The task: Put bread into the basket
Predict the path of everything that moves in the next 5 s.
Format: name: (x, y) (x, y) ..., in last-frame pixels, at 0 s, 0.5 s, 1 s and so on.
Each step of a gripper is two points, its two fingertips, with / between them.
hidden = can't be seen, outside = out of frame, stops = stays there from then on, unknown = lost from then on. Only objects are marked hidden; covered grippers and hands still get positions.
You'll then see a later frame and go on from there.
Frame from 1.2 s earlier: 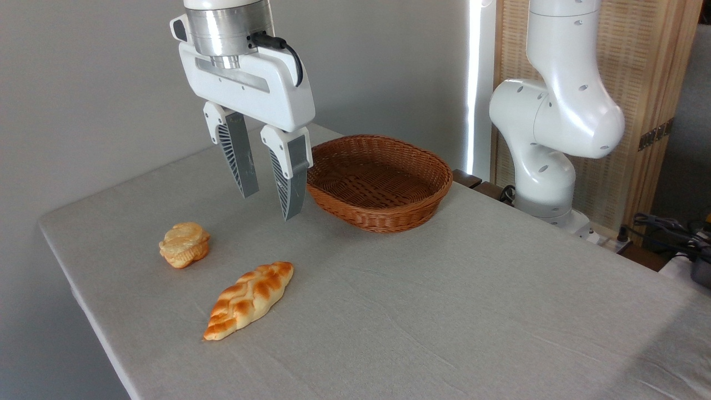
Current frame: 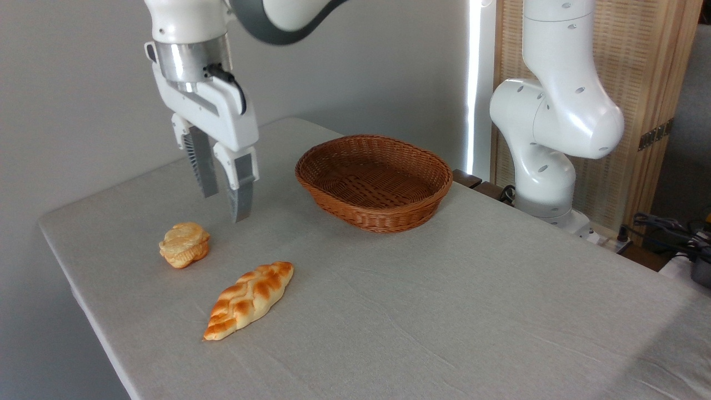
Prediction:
small round bread bun: (184, 244) (184, 244) (184, 243) (181, 238) (180, 237) (195, 214) (257, 152) (320, 122) (337, 134) (353, 147) (353, 163)
robot gripper: (210, 196)/(240, 220) (186, 221)/(213, 244) (173, 236)/(197, 259) (175, 237)/(197, 261) (177, 239)/(194, 259) (193, 214)/(203, 226) (255, 150)/(264, 160) (319, 121)/(327, 129) (335, 133)/(343, 141) (351, 146)/(360, 154) (312, 136)/(332, 152)

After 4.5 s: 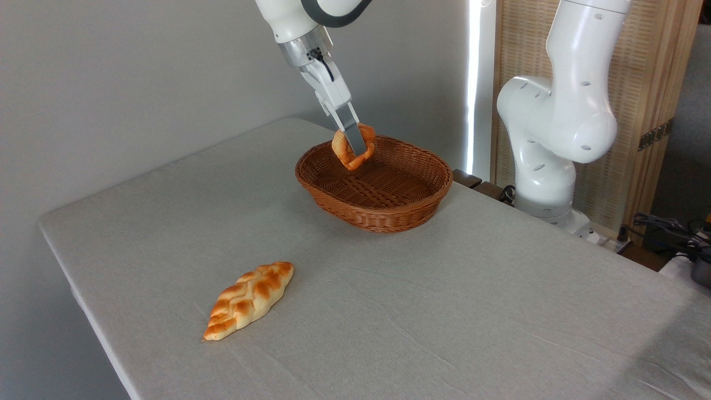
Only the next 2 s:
small round bread bun: (353, 147) (353, 163) (352, 173) stops
robot gripper: (351, 146)/(360, 154) (312, 136)/(332, 152) (266, 155)/(297, 177) (236, 189)/(274, 213) (243, 184)/(282, 208)

